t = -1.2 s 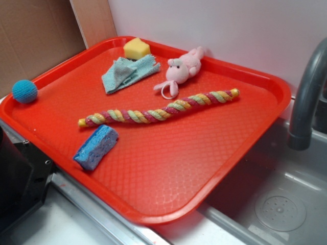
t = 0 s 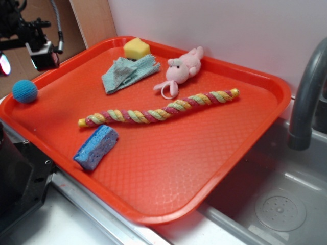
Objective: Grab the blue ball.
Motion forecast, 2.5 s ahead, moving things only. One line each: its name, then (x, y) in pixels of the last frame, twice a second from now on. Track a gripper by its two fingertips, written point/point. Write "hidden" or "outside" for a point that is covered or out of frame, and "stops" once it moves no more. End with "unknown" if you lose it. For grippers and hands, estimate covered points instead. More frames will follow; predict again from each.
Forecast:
blue crocheted ball: (25, 91) (25, 91) (26, 90) (26, 89) (27, 65) (29, 41)
robot's right gripper: (7, 74)/(47, 68) (3, 88)/(42, 77) (8, 100)/(43, 91) (15, 98)/(39, 95) (24, 65)/(44, 66) (27, 36)/(43, 39)

